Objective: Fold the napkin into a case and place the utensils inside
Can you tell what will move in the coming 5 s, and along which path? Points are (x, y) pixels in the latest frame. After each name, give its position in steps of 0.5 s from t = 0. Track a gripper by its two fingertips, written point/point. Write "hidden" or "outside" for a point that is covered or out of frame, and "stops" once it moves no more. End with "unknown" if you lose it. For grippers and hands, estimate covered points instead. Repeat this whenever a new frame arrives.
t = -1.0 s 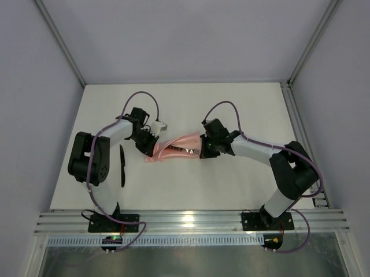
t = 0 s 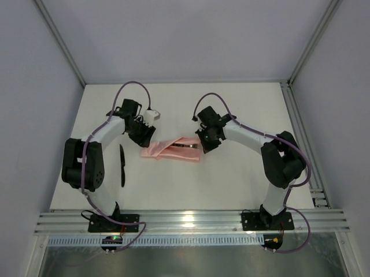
black knife: (123, 166) (123, 166) (123, 166) (123, 166) (123, 166) (123, 166) (118, 162) (134, 134) (153, 136) (171, 140) (183, 144)
robot's left gripper: (143, 141)/(149, 146) (147, 147)/(147, 147) (146, 147)/(146, 147) (141, 143)/(145, 146) (120, 152)/(130, 158) (120, 172)/(122, 173) (116, 169)/(116, 169) (124, 143)/(124, 143) (186, 143)/(186, 143) (182, 147)/(182, 147) (173, 146)/(173, 146)
robot's right gripper: (205, 153)/(205, 153) (200, 151)/(200, 151) (196, 148)/(197, 148) (192, 147)/(201, 144) (198, 137)/(210, 133) (204, 148)/(216, 145) (206, 151)/(218, 148) (207, 151)/(218, 148) (221, 151)/(234, 150) (221, 153)/(234, 152) (221, 154)/(234, 153)

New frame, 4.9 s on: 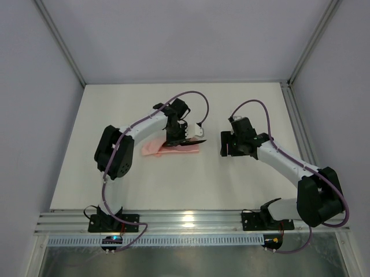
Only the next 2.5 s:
black knife: (184, 143) (181, 145) (177, 148) (174, 148) stops
robot's left gripper: (176, 145)/(176, 145) (167, 149)/(167, 149) (165, 148)/(165, 149) (166, 143)/(167, 152) (150, 115)/(160, 131) (78, 159)/(99, 160)
robot's right gripper: (221, 153)/(234, 153) (219, 154)/(232, 154) (218, 154)/(231, 154) (218, 155)/(230, 154) (226, 148)/(244, 149) (248, 140)/(266, 147)

